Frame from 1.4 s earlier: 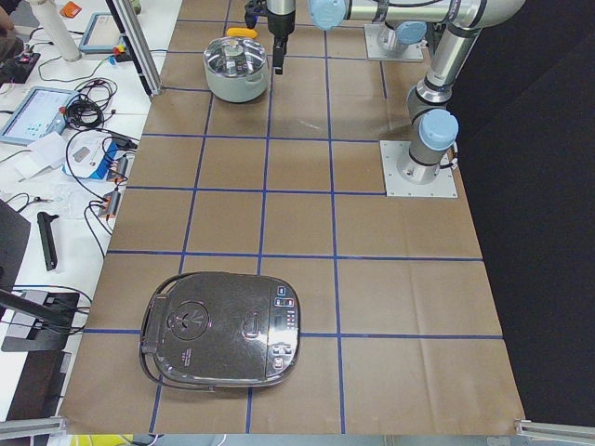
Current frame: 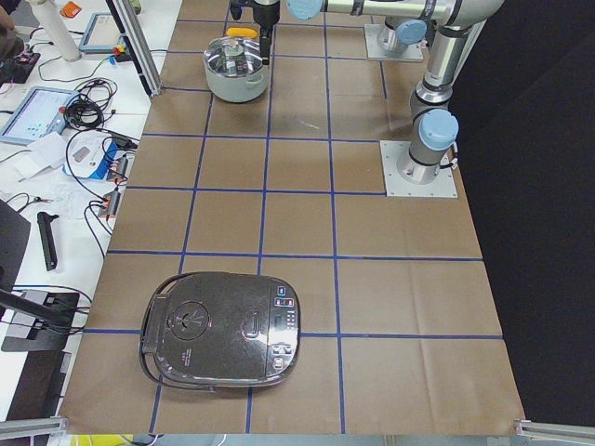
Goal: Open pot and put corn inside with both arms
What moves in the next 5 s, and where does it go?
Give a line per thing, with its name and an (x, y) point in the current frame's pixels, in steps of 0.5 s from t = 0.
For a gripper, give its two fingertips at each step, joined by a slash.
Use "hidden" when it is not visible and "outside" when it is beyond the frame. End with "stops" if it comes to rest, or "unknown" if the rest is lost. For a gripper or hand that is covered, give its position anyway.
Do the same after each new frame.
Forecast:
glass pot lid: (235, 56) (235, 56) (235, 56) (235, 56) (235, 56) (235, 54) (231, 52) (222, 51) (216, 92) (221, 133) (224, 148)
right black gripper: (265, 65)/(265, 58) (254, 56)/(254, 49) (243, 47)/(243, 41) (239, 50)/(239, 44) (236, 52)/(236, 47) (234, 51)/(234, 47) (231, 48)/(231, 43) (222, 47)/(222, 42) (217, 86)/(214, 82) (221, 130)/(219, 125) (225, 143)/(223, 138)

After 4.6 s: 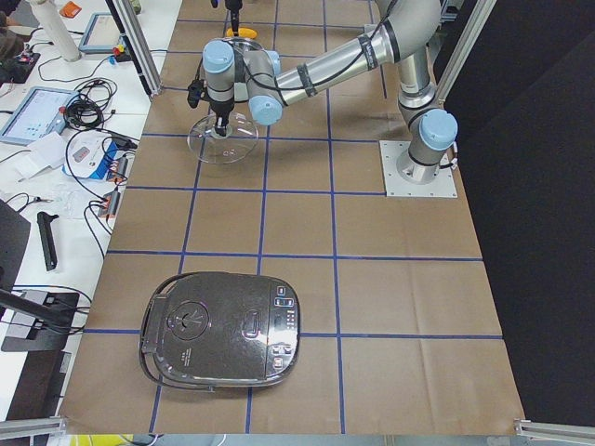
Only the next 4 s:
glass pot lid: (222, 138) (225, 149) (226, 152) (228, 156) stops
yellow corn cob: (242, 33) (242, 33) hidden hidden hidden (236, 69) stops
right black gripper: (221, 136)/(219, 131) (225, 142)/(223, 137) (230, 136)/(228, 130) (235, 129)/(233, 124) (250, 103)/(248, 97) (266, 74)/(264, 67) (269, 70)/(268, 63) (270, 71)/(269, 64) (271, 75)/(270, 68)
left black gripper: (235, 36)/(235, 31) (236, 37)/(236, 31) (234, 36)/(234, 30) (233, 35)/(233, 30) (232, 52)/(232, 46) (232, 72)/(232, 65) outside outside outside

